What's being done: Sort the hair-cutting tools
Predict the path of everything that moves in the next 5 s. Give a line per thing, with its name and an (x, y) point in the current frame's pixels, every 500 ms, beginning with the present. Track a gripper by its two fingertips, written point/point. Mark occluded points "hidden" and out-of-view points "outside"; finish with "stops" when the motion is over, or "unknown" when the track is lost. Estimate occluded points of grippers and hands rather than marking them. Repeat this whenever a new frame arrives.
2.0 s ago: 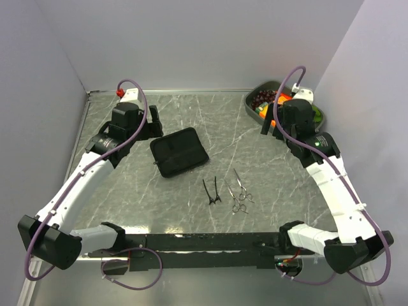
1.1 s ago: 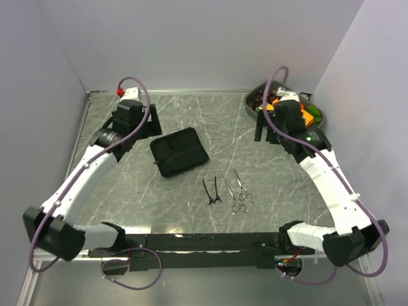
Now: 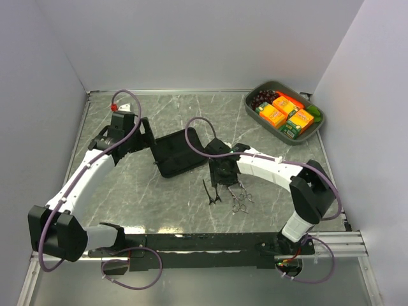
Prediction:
black zip tool case: (179, 152) (179, 152) (179, 152) (179, 152) (179, 152) (179, 152) (181, 148) (193, 154) (198, 158) (200, 161) (204, 165)
black hair clip: (217, 191) (217, 191) (217, 191) (218, 186) (217, 172) (219, 157) (221, 157) (224, 151) (216, 157) (210, 152) (207, 156)
robot's left gripper: (132, 147)/(153, 140) (132, 150)/(153, 144) (133, 153)/(154, 146) (132, 152)/(153, 146) (130, 157)/(150, 149) (149, 155)/(161, 149) (157, 148)/(157, 148) (172, 150)/(172, 150) (176, 150)/(176, 150) (179, 152)/(179, 152) (183, 157)/(183, 157)
robot's right gripper: (215, 186)/(226, 185) (214, 192)/(222, 191) (216, 194)/(222, 193) (219, 193)/(219, 193) (212, 162)/(212, 162) (219, 161)/(219, 161) (222, 160)/(222, 160) (224, 154)/(224, 154) (217, 164)/(217, 164) (213, 156)/(213, 156) (220, 161)/(220, 161)

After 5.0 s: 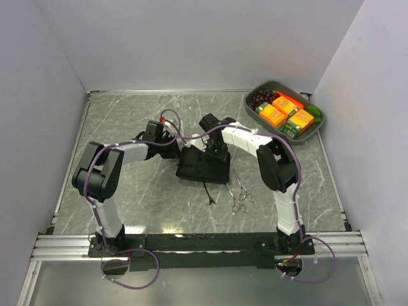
black zip tool case: (203, 165) (206, 166) (206, 167) (206, 167) (205, 168) (204, 172) (211, 172) (207, 164) (187, 145) (186, 153) (185, 155)
black hair clip: (207, 156) (207, 156) (205, 158) (203, 159) (202, 160) (201, 164) (207, 163) (204, 156) (180, 141) (178, 149) (177, 151)
robot's left gripper: (183, 156)/(183, 156) (185, 158)/(185, 158) (186, 158)/(186, 158) (186, 158)/(186, 158) (186, 158)/(186, 158) (185, 159)/(185, 159) (191, 158)/(191, 158) (186, 154)/(186, 154) (160, 144)/(160, 144) (153, 174)/(166, 159) (134, 161)/(150, 148)
robot's right gripper: (220, 162)/(220, 162) (222, 160)/(222, 160) (223, 165)/(223, 165) (214, 162)/(214, 162) (210, 163)/(210, 163) (202, 165)/(202, 165) (201, 162)/(206, 144) (220, 132)/(238, 118) (217, 149)/(238, 143) (206, 192)/(224, 185) (204, 196)/(214, 191)

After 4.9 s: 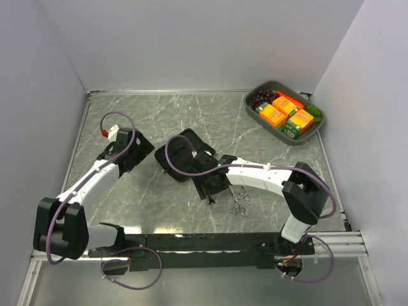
black zip tool case: (185, 155) (185, 155) (185, 155) (185, 154) (183, 152) (184, 156) (186, 160) (187, 160) (189, 160) (187, 164) (189, 174)
black hair clip: (177, 151) (177, 151) (177, 151) (177, 150) (175, 150) (175, 155) (177, 160) (178, 160) (180, 159) (178, 166) (180, 177)
black hair clip: (208, 193) (209, 193) (211, 195) (214, 199) (216, 200) (215, 194) (214, 189) (213, 191) (215, 194) (206, 191) (200, 190)
robot's left gripper: (136, 162)/(151, 148) (140, 151)/(158, 143) (157, 146)/(173, 144) (171, 143)/(177, 143) (174, 143)/(174, 143) (163, 153)/(164, 153) (160, 178)/(171, 166) (155, 151)/(167, 145) (172, 146)/(173, 146) (166, 151)/(166, 151) (164, 164)/(164, 164)
robot's right gripper: (203, 197)/(216, 191) (211, 195)/(211, 195) (211, 197)/(211, 197) (214, 202)/(214, 202) (215, 202)/(215, 202) (220, 201)/(220, 201) (216, 190)/(216, 190) (211, 191)/(211, 191) (215, 196)/(215, 196) (206, 192)/(206, 192) (199, 192)/(199, 192)

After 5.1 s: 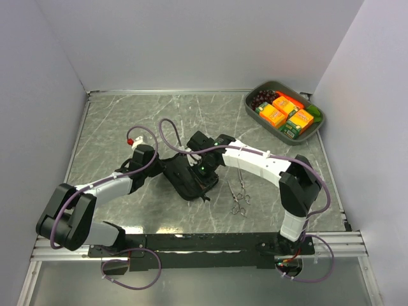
black zip tool case: (189, 175) (191, 175) (191, 177) (192, 179) (194, 181) (194, 182) (193, 182) stops
black hair clip: (199, 189) (202, 192) (198, 189) (199, 194) (199, 197) (195, 193) (190, 189) (187, 188) (187, 188) (187, 189) (185, 191)
robot's right gripper: (200, 194)/(200, 194) (204, 196)/(204, 196) (197, 192)/(197, 192) (200, 198)/(200, 198) (199, 202)/(199, 202) (193, 198)/(193, 198) (186, 191)/(186, 191) (184, 189)/(184, 189) (187, 186)/(192, 184) (211, 182)/(220, 178) (231, 201)/(240, 198)

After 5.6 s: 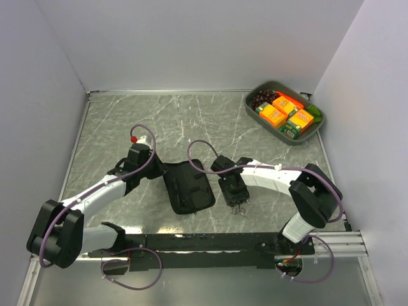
black hair clip: (178, 187) (178, 189) (178, 189) (178, 189) (177, 190) (176, 191) (176, 194) (176, 195) (176, 196) (178, 193) (181, 196)
black hair clip: (182, 194) (182, 196) (182, 196) (183, 196) (182, 197) (181, 197) (181, 200) (182, 201) (182, 202) (184, 198) (186, 202)
silver hair scissors: (236, 202) (236, 202) (236, 202) (232, 203) (225, 201) (218, 211) (211, 212) (204, 207) (201, 201) (202, 195) (203, 201)
robot's left gripper: (167, 169)/(167, 169) (167, 170)/(167, 170) (167, 171)/(167, 171) (167, 171)/(167, 171) (166, 172)/(166, 172) (164, 173)/(164, 173) (163, 176)/(163, 176) (164, 177)/(164, 177) (165, 178)/(165, 178) (165, 176)/(165, 176) (168, 179)/(168, 179)
robot's right gripper: (231, 205)/(240, 202) (232, 206)/(239, 203) (226, 201)/(234, 197) (229, 199)/(229, 199) (224, 195)/(224, 195) (214, 210)/(214, 210) (207, 210)/(207, 210) (202, 206)/(202, 206) (198, 196)/(198, 196) (193, 193)/(198, 190) (203, 177)/(206, 176)

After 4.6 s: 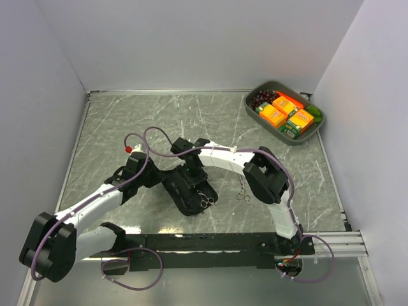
black zip tool case: (189, 189) (192, 194) (192, 195) (191, 196) (190, 195) (188, 193) (188, 189) (189, 186) (190, 186) (195, 191) (201, 187)
black hair clip: (178, 192) (181, 196) (181, 197) (180, 198) (179, 197) (178, 195) (178, 192) (178, 189) (180, 189) (184, 193) (190, 187)
black hair clip: (184, 198) (186, 203) (186, 203) (185, 204) (184, 204) (183, 201) (184, 198) (184, 194) (185, 194) (189, 200) (194, 194)
silver hair scissors: (202, 194) (203, 202) (203, 202) (201, 205) (200, 204) (199, 201) (196, 193) (193, 185) (193, 184) (197, 191) (206, 187)
robot's left gripper: (165, 176)/(165, 176) (169, 179)/(169, 179) (169, 179)/(169, 179) (166, 180)/(166, 180) (166, 180)/(166, 180) (166, 178)/(166, 178) (165, 174)/(165, 174) (166, 171)/(167, 171) (167, 172)/(167, 171) (171, 175)/(171, 175) (185, 164)/(185, 164)
robot's right gripper: (192, 190)/(198, 187) (208, 181)/(208, 181) (213, 206)/(213, 206) (209, 215)/(209, 215) (209, 219)/(209, 219) (208, 213)/(208, 213) (207, 205)/(207, 205) (197, 192)/(197, 192) (198, 191)/(198, 191) (220, 176)/(221, 176) (226, 186)/(226, 186)

